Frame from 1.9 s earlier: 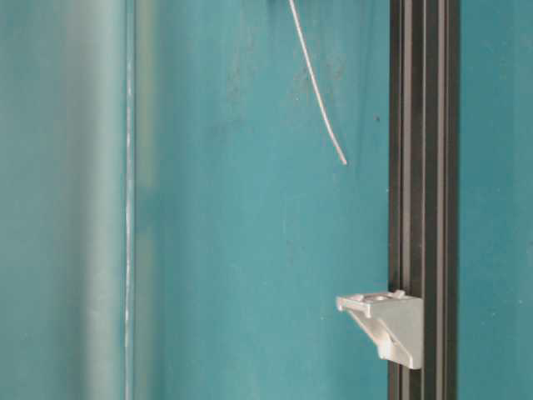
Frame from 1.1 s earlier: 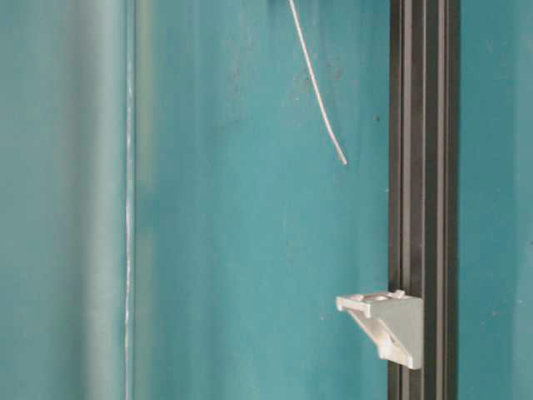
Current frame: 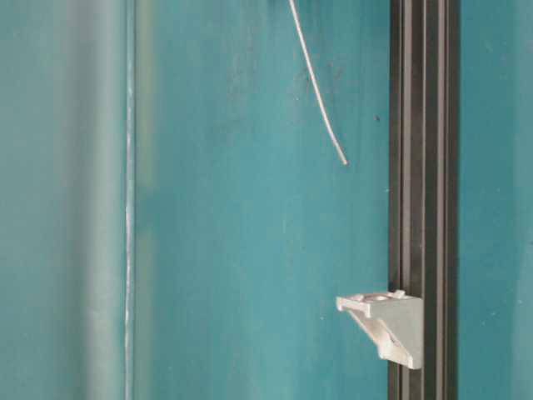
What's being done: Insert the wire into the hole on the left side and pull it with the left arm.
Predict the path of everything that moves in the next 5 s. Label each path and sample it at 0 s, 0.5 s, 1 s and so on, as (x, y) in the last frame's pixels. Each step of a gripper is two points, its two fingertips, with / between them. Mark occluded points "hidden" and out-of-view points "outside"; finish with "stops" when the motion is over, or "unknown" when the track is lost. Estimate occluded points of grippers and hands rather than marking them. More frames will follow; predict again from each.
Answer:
white wire: (315, 83) (315, 83) (315, 83) (315, 83) (315, 83) (307, 85) (306, 85) (218, 82) (119, 50) (133, 31) (187, 43)
right gripper: outside (189, 33)/(219, 13) (238, 51)/(271, 33) (278, 65)/(313, 51) (287, 77)/(321, 65) (302, 77)/(310, 73) (304, 77)/(309, 74) (212, 57)/(218, 54) outside outside outside

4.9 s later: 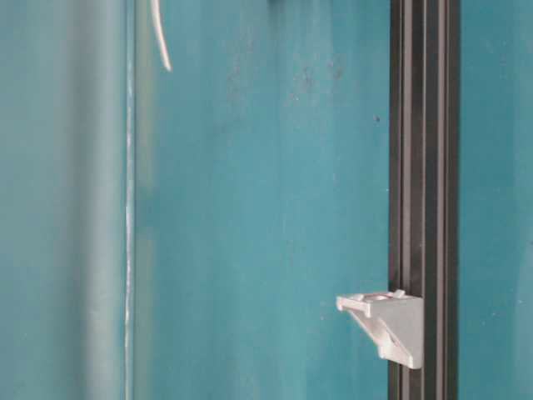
white wire: (159, 36) (270, 66) (338, 91) (367, 100) (375, 103) (381, 107) (381, 108) (388, 118) (393, 129) (391, 145) (388, 160)
right gripper: outside (275, 2)/(282, 1) (340, 38)/(349, 36) (369, 59)/(378, 57) (377, 65)/(386, 62) (382, 69)/(392, 66) (381, 72)/(391, 70) (388, 87)/(398, 85) (393, 104)/(403, 101) (390, 126)/(400, 124) (387, 149)/(397, 146)
left gripper: outside outside (275, 395)/(283, 396) (278, 397)/(287, 398) (277, 393)/(286, 394) (275, 388)/(285, 390) (274, 384)/(284, 387) (271, 381)/(282, 384) (271, 379)/(282, 382) (281, 382)/(292, 385) (293, 383)/(304, 386)

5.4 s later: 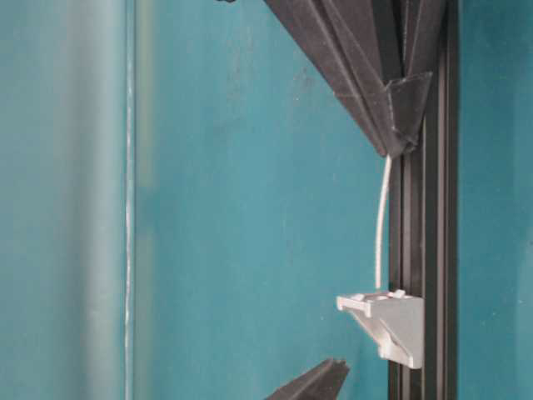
white wire: (387, 166) (386, 177) (386, 191) (387, 213) (392, 233) (398, 239) stops
right gripper: (386, 156)/(396, 154) (384, 173)/(394, 171) (383, 194)/(394, 192) (383, 230)/(393, 229) (385, 270)/(395, 269) (387, 286)/(398, 285) (387, 290)/(398, 288) (386, 290)/(397, 289) stops
left gripper: (331, 359)/(341, 362) (335, 354)/(346, 358) (335, 353)/(346, 358) (330, 355)/(341, 359) (322, 358)/(334, 361) (323, 358)/(335, 362) (323, 358)/(335, 362) (322, 358)/(334, 362) (321, 357)/(333, 361) (320, 356)/(331, 360) (328, 358)/(348, 371)

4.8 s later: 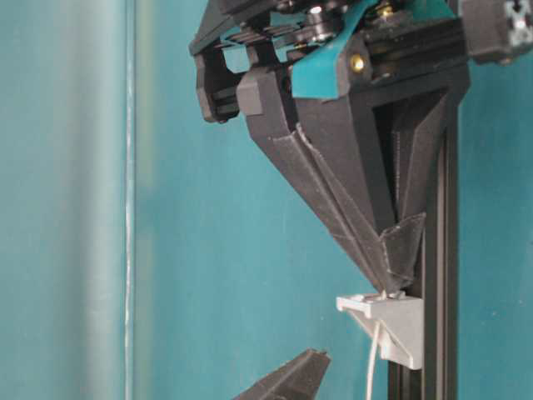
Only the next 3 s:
white wire: (399, 238) (399, 238) (404, 233) (414, 223) (422, 209) (425, 204) (425, 205)
right gripper: (383, 291)/(394, 289) (383, 291)/(394, 289) (385, 292)/(396, 291) (365, 264)/(432, 274) (336, 233)/(426, 243) (323, 220)/(413, 226) (324, 218)/(414, 223)
left gripper: (311, 350)/(325, 354) (355, 372)/(386, 398) (350, 384)/(367, 389) (359, 384)/(377, 390) outside outside outside

